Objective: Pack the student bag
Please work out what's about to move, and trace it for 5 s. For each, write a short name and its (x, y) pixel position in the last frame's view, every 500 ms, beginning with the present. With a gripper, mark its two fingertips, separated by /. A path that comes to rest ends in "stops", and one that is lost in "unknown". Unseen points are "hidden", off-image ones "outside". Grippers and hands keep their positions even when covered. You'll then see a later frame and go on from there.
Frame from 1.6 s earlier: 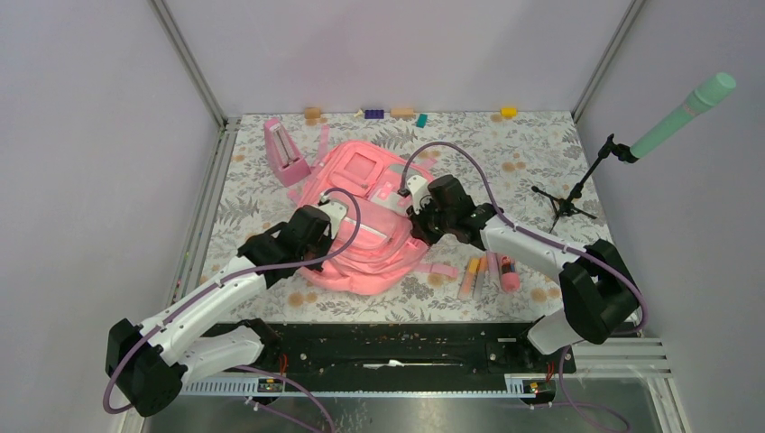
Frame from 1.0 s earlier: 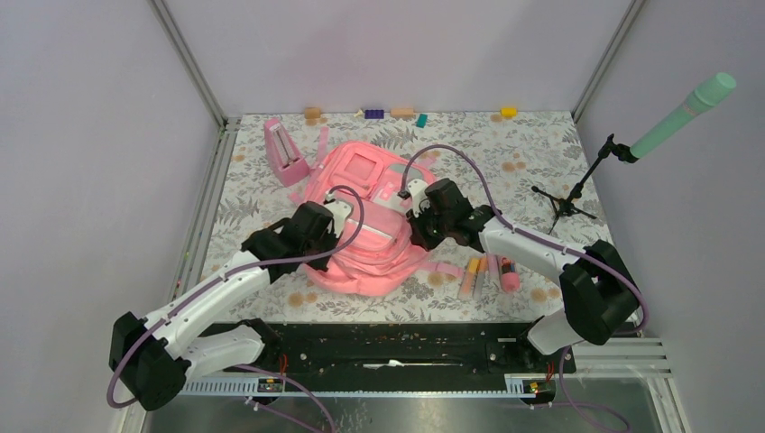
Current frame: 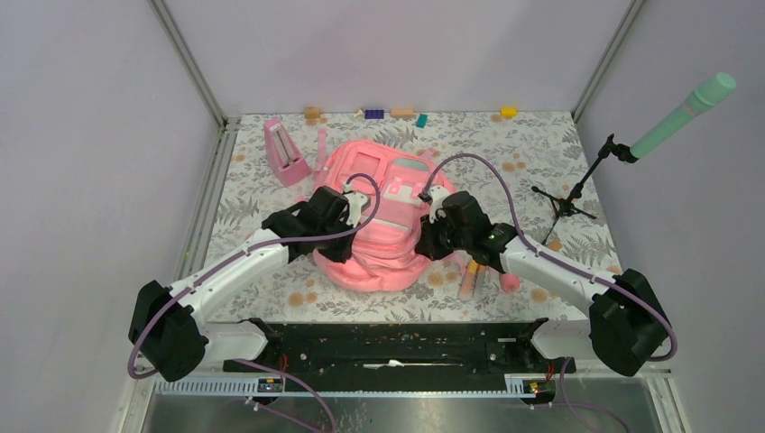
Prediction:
robot's left gripper: (351, 255)/(351, 255) (357, 260)/(362, 263) (325, 207)/(356, 214) (300, 217)/(322, 210) (305, 220)/(316, 215) (319, 221)/(321, 220) (323, 217)/(323, 217) (323, 215)/(323, 215) stops
robot's right gripper: (416, 250)/(416, 250) (415, 258)/(415, 258) (412, 260)/(412, 260) (411, 260)/(411, 260) (411, 260)/(411, 260) (411, 260)/(411, 260) (413, 261)/(413, 261) (405, 266)/(405, 266) (387, 266)/(387, 266) (357, 256)/(357, 256) (332, 245)/(332, 245)

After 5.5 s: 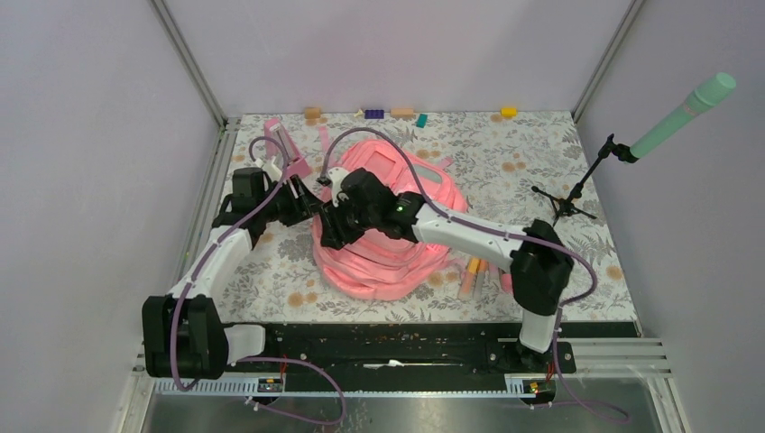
robot's left gripper: (317, 213)/(328, 207) (308, 211)/(338, 212) (347, 227)/(370, 258) (350, 241)/(361, 259) (354, 244)/(362, 257) (363, 243)/(363, 243) (370, 226)/(370, 226) (371, 217)/(371, 218) stops
robot's right gripper: (322, 243)/(333, 235) (375, 236)/(391, 224) (423, 236)/(442, 229) (429, 237)/(448, 230) (431, 239)/(450, 232) (435, 243)/(456, 236) (460, 249)/(491, 249) (491, 255)/(523, 267) (496, 261)/(524, 276) (497, 264)/(519, 277) (499, 261)/(513, 269)

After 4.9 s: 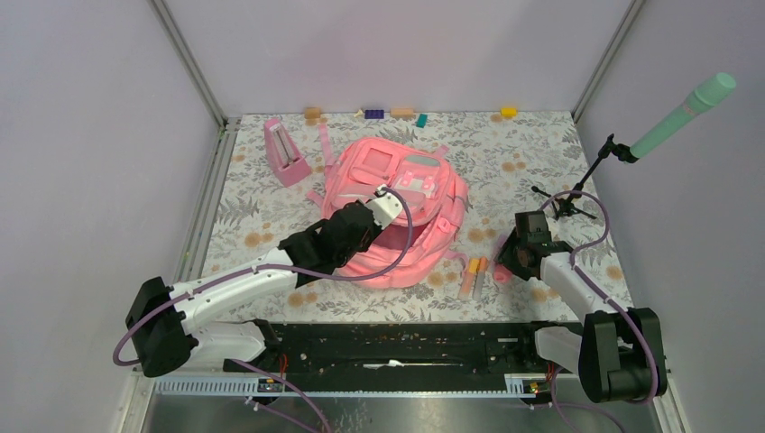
pink-capped tube bottle: (503, 261) (510, 244) (456, 250) (422, 249) (414, 239) (406, 231) hidden hidden hidden hidden hidden
robot's left gripper: (369, 217)/(370, 218) (369, 216)/(369, 216) (369, 216)/(369, 216) (368, 216)/(368, 216) (368, 216)/(368, 216) (368, 215)/(368, 216) (368, 215)/(368, 215) (375, 223)/(375, 224) (378, 213)/(402, 242) (321, 203)/(351, 206) (322, 239)/(339, 231)
robot's right gripper: (499, 261)/(513, 269) (501, 248)/(515, 256) (443, 254)/(454, 258) (414, 253)/(423, 260) (407, 234)/(413, 245) (407, 220)/(412, 232) (408, 208)/(420, 226) (439, 218)/(456, 231) (453, 238)/(475, 240) (399, 245)/(421, 237) (358, 258)/(371, 251)

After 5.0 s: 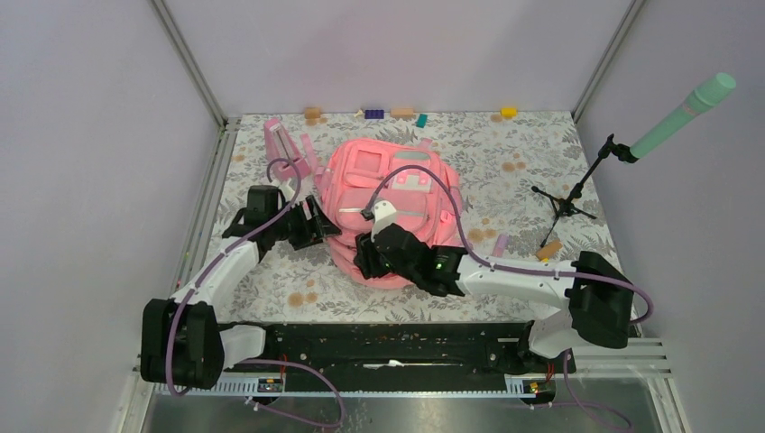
robot's left gripper: (324, 239)/(340, 231) (336, 236)/(339, 234) (342, 230)/(343, 230) (344, 230)/(346, 230) (345, 230)/(346, 230) (346, 230)/(347, 230) (346, 229)/(347, 229) (345, 229)/(347, 229) (344, 230)/(345, 230) (343, 232)/(344, 232) (337, 232)/(338, 232)
robot's right gripper: (355, 260)/(368, 253) (353, 261)/(370, 255) (362, 255)/(379, 252) (357, 253)/(371, 251) (359, 252)/(370, 253) (365, 247)/(378, 250) (359, 252)/(373, 250) (363, 251)/(365, 251) (368, 253)/(368, 253) (381, 250)/(381, 250) (397, 254)/(397, 254)

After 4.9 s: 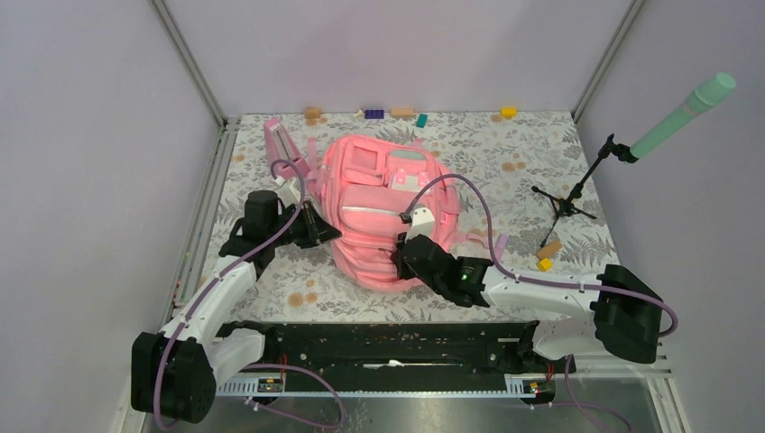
pink backpack: (386, 213) (379, 210) (377, 207) (375, 207) (374, 207) (373, 207) (372, 207) (369, 206) stops
robot's left gripper: (337, 232)/(339, 232) (330, 231)/(331, 231) (321, 228)/(322, 228) (318, 229)/(318, 229) (315, 228)/(315, 228) (314, 228)/(314, 228) (312, 227)/(312, 227) (311, 227)/(311, 227) (306, 226)/(306, 226) (283, 206)/(308, 201) (304, 210)/(318, 206)
robot's right gripper: (395, 254)/(395, 254) (411, 251)/(411, 251) (432, 251)/(432, 251) (437, 244)/(437, 244) (439, 231)/(439, 231) (438, 217)/(438, 217) (436, 203)/(436, 203) (432, 196)/(432, 196) (428, 202)/(453, 198) (404, 217)/(424, 208) (399, 228)/(415, 218)

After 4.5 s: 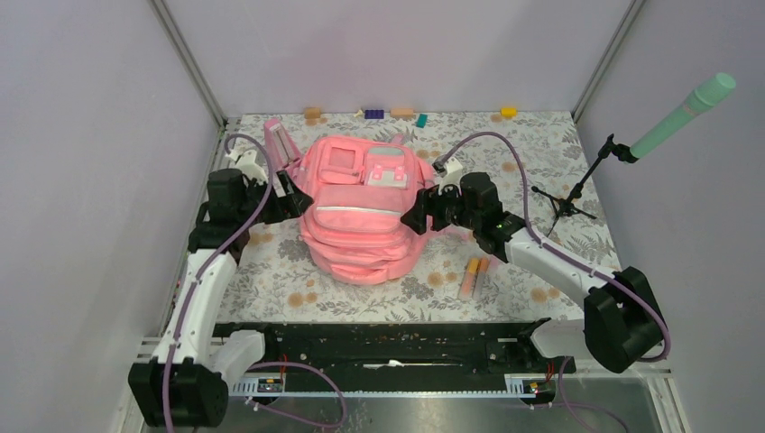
robot's left gripper: (286, 204)/(310, 199) (306, 210)/(318, 206) (311, 217)/(325, 213) (312, 220)/(326, 216) (328, 224)/(329, 224) (329, 222)/(330, 222) (325, 228)/(325, 228) (322, 227)/(323, 227) stops
robot's right gripper: (402, 218)/(421, 209) (400, 228)/(415, 218) (404, 231)/(420, 220) (406, 233)/(422, 222) (406, 234)/(422, 223) (413, 238)/(430, 225) (409, 241)/(426, 228) (393, 232)/(409, 219) (398, 247)/(410, 235) (411, 257)/(424, 243) (400, 246)/(413, 229)

